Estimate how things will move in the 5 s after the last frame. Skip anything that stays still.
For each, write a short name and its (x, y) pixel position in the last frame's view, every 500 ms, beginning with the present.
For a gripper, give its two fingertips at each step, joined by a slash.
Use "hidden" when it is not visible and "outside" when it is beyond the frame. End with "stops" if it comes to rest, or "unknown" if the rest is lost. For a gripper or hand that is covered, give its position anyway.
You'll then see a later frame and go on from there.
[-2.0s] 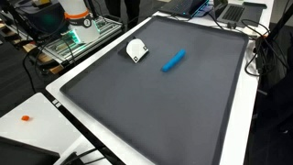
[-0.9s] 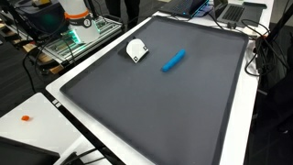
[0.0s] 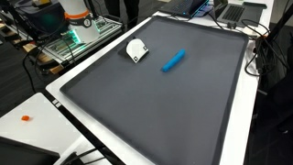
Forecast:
gripper: outside outside (122, 5)/(142, 0) (126, 19)/(144, 18) (128, 31)/(145, 31) (129, 37)/(145, 38) (131, 41)/(147, 42) (132, 43)/(148, 45) (134, 45)/(148, 46) (141, 46)/(145, 46) (144, 46)/(145, 46)

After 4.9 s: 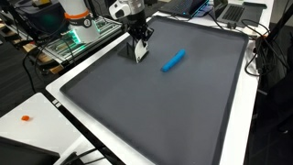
white dough scraper: (141, 49) (142, 49) (147, 33) (153, 20) (161, 14) (169, 16) (176, 19) (176, 19) (181, 26) (184, 33) (186, 39)
gripper: (144, 46)/(145, 46) (145, 45)/(146, 45) (148, 30)/(149, 30) (153, 13)/(154, 13) (158, 10)/(159, 9) (164, 13)/(164, 13) (170, 18)/(170, 18) (170, 18)/(171, 18) (175, 25)/(175, 24) (180, 33)/(180, 33) (181, 38)/(181, 38)

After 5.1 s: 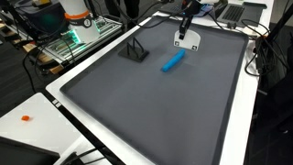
white dough scraper: (187, 40) (187, 44) (188, 46) (187, 48) (186, 48) (184, 48) (184, 47) (184, 45) (186, 42) (186, 42) (184, 45)
gripper: (181, 39)/(181, 39) (182, 43)/(182, 42) (182, 45)/(183, 45) (182, 47)/(182, 47) (181, 48)/(181, 47) (179, 47)/(180, 47) (178, 46)/(178, 45) (177, 44)/(178, 43) (180, 41)/(180, 40) (180, 41)/(180, 41) (177, 45)/(177, 44)

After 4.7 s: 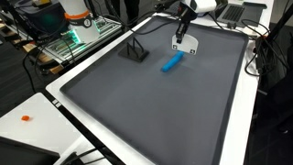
white dough scraper: (185, 44) (182, 46) (180, 49) (180, 50) (179, 51) (179, 51) (180, 50) (182, 47) (184, 46) (182, 48) (178, 51)
gripper: (179, 43)/(179, 42) (175, 46)/(176, 46) (175, 48)/(175, 47) (174, 49)/(174, 48) (174, 50)/(174, 49) (174, 49)/(174, 49) (175, 48)/(175, 47) (176, 46)/(176, 46) (178, 44)/(178, 44) (176, 47)/(176, 47) (172, 50)/(172, 49)

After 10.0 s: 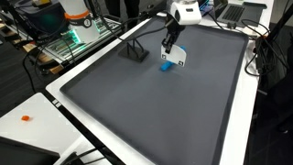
white dough scraper: (174, 55) (172, 57) (171, 58) (171, 58) (172, 57) (171, 53) (168, 46) (158, 44) (152, 45) (147, 46) (144, 47)
gripper: (167, 53)/(168, 52) (166, 55)/(166, 54) (165, 56)/(165, 55) (166, 55)/(166, 55) (166, 55)/(166, 54) (165, 51)/(165, 51) (163, 44)/(164, 43) (155, 39)/(156, 39) (151, 40)/(152, 40) (148, 42)/(149, 42) (146, 42)/(147, 42)

